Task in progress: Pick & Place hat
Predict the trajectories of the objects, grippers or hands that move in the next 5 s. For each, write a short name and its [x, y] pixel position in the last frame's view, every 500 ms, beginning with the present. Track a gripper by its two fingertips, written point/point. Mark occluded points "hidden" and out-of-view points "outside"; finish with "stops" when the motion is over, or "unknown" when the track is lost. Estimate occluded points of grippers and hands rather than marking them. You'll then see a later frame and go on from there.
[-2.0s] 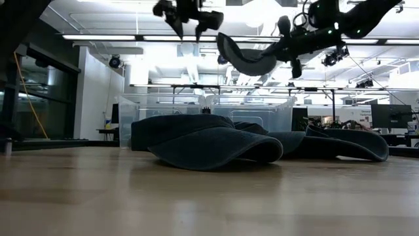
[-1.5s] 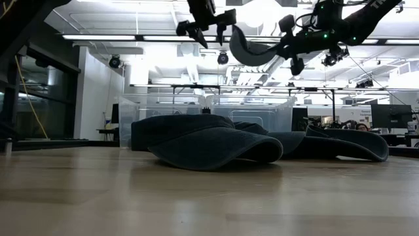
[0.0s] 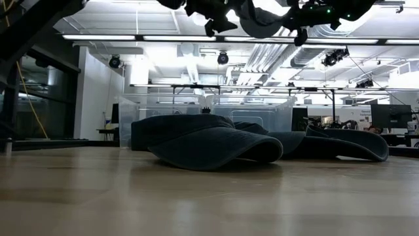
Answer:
grey baseball cap: [261, 23] [258, 23] [256, 22] [257, 24] [255, 28] [233, 41] [214, 51] [209, 47] [202, 55] stops
robot's left gripper: [237, 26]/[246, 17] [245, 30]/[254, 21] [244, 27]/[252, 19] [246, 27]/[246, 27] [242, 32]/[243, 32] [223, 44]/[223, 44] [197, 53]/[197, 53] [188, 52]/[188, 51] [181, 60]/[181, 59] stops
robot's right gripper: [275, 19]/[275, 19] [269, 14]/[269, 14] [266, 17]/[267, 17] [266, 20]/[266, 20] [265, 18]/[266, 24] [266, 20]/[267, 33] [264, 24]/[265, 36] [237, 35]/[238, 46] [223, 36]/[224, 46] [218, 45]/[220, 53] [219, 52]/[221, 59]

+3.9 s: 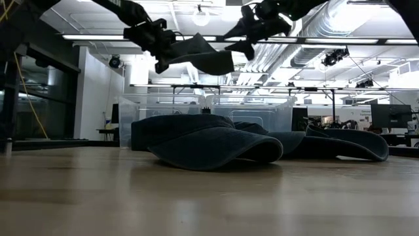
grey baseball cap: [202, 55] [201, 56] [201, 57] [200, 60] [199, 62] [197, 63] [191, 63] [192, 61] [186, 64] [175, 72] [167, 80]
robot's left gripper: [181, 59]/[181, 59] [181, 59]/[181, 59] [179, 61]/[179, 61] [180, 63]/[180, 63] [180, 64]/[180, 64] [179, 70]/[179, 66] [174, 70]/[176, 64] [174, 69]/[174, 66] [166, 71]/[166, 71] [153, 75]/[153, 74] [145, 82]/[145, 82]
robot's right gripper: [225, 36]/[226, 47] [218, 41]/[220, 49] [219, 52]/[222, 58] [215, 50]/[215, 59] [214, 56]/[215, 57] [213, 56]/[213, 57] [204, 46]/[204, 46] [202, 40]/[202, 40] [203, 36]/[204, 38] [223, 34]/[227, 42] [233, 39]/[236, 46]

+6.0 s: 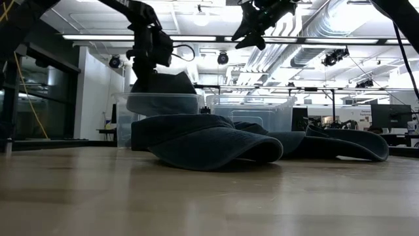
grey baseball cap: [163, 96] [162, 104] [161, 110] stops
robot's left gripper: [147, 93]/[147, 92] [150, 94]/[150, 93] [151, 91]/[151, 92] [161, 85]/[162, 85] [172, 74]/[172, 74] [168, 79]/[168, 79] [181, 79]/[181, 79] [195, 73]/[195, 73] [214, 77]/[214, 77] [212, 78]/[212, 78] [219, 72]/[219, 72]
robot's right gripper: [233, 39]/[236, 46] [233, 39]/[236, 46] [233, 39]/[236, 46] [234, 41]/[237, 48] [245, 32]/[246, 41] [256, 34]/[256, 45] [278, 47]/[283, 58] [295, 79]/[305, 94] [304, 104]/[316, 120] [300, 106]/[312, 122] [293, 118]/[306, 133]

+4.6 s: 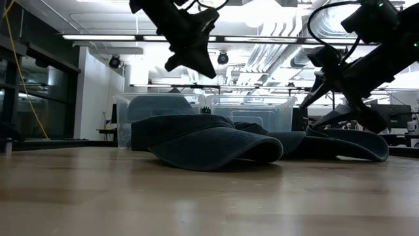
dark baseball cap: [259, 138] [259, 138] [255, 135] [251, 132] [246, 126] [235, 101] [236, 74] [243, 54] [249, 37] [247, 36] [250, 33]
dark blue visor hat: [206, 142] [206, 142] [204, 142] [201, 142] [199, 141] [187, 143] [179, 146] stops
robot's left gripper: [215, 76]/[215, 76] [220, 72]/[220, 72] [220, 71]/[220, 71] [220, 72]/[220, 71] [212, 67]/[212, 67] [202, 46]/[202, 46] [201, 42]/[201, 42] [204, 16]/[204, 15] [203, 15]/[203, 15] stops
robot's right gripper: [299, 110]/[311, 125] [292, 120]/[305, 134] [280, 119]/[291, 134] [283, 123]/[283, 124] [277, 103]/[277, 104] [270, 63]/[270, 63] [269, 31]/[269, 31] [284, 13]/[284, 13] [284, 2]/[284, 2] outside [282, 2]/[282, 3]

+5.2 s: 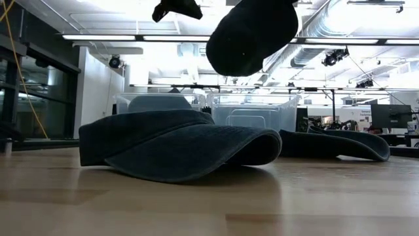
dark baseball cap: [251, 31] [254, 24] [256, 16] [258, 8] [252, 6] [245, 3] [239, 1] [233, 1] [228, 1] [229, 1] [234, 5]
robot's left gripper: [202, 20]/[202, 20] [202, 39]/[202, 39] [199, 43]/[199, 43] [203, 32]/[203, 32] [212, 34]/[214, 20] [216, 37]/[215, 18] [219, 37]/[218, 18] [222, 31]/[221, 11] [227, 14]/outside [228, 11]/[226, 1] [228, 10]/[228, 9]
robot's right gripper: [283, 6]/[283, 6] [285, 13]/[285, 13] outside outside outside outside outside outside outside stops

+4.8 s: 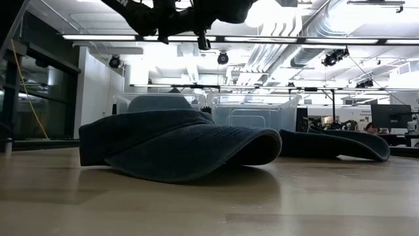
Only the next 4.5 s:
dark baseball cap: [229, 1] [241, 10] [242, 30] [242, 51] [257, 53] [272, 55] [279, 63] [280, 81] [281, 88] [274, 73]
robot's left gripper: [228, 7]/[228, 7] [228, 11]/[228, 11] [229, 23]/[229, 23] [235, 34]/[235, 34] [252, 22]/[252, 22] [268, 31]/[268, 31] [272, 41]/[272, 41] [274, 66]/[274, 66] [274, 69]/[274, 68] [266, 56]/[266, 56]
robot's right gripper: outside outside outside [265, 0]/outside outside outside outside outside outside [297, 8]/[308, 9]

